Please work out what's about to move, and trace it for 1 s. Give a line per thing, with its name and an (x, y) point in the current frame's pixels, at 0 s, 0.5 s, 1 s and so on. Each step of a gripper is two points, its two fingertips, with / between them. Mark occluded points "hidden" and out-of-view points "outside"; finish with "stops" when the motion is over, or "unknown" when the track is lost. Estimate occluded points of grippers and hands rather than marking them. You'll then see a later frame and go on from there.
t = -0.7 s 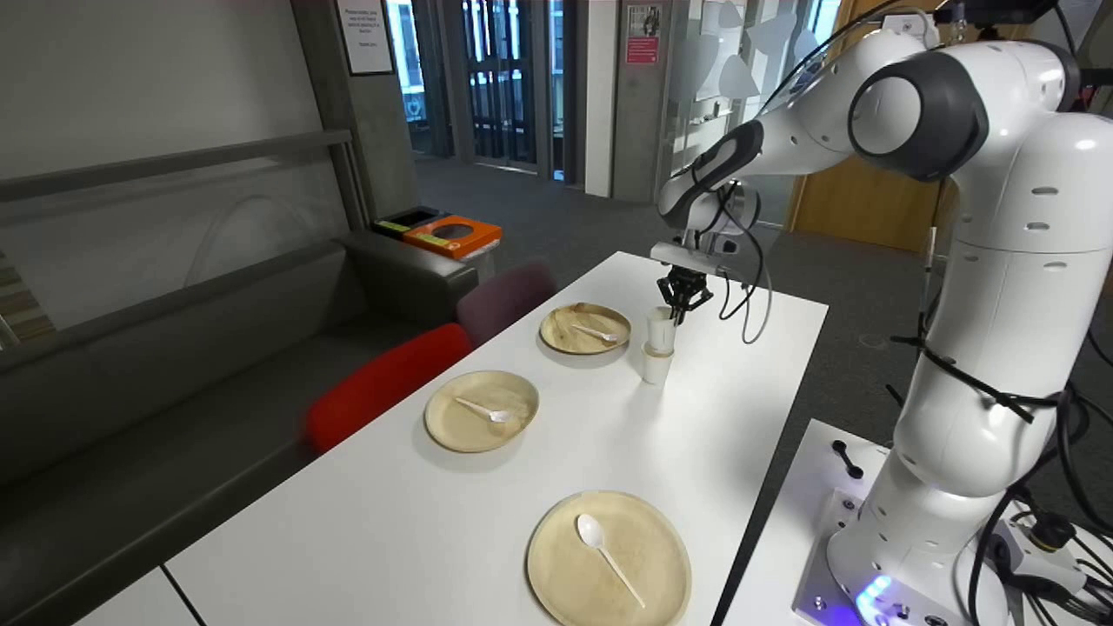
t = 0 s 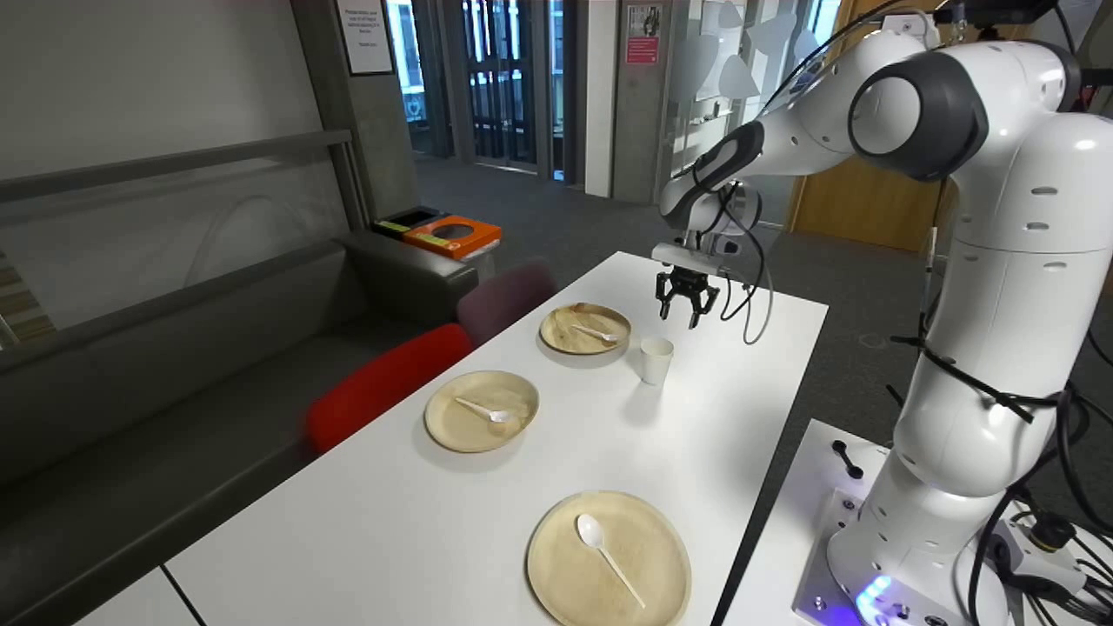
gripper: (691, 328)/(666, 319) (698, 337)/(657, 333) (684, 324)/(642, 336)

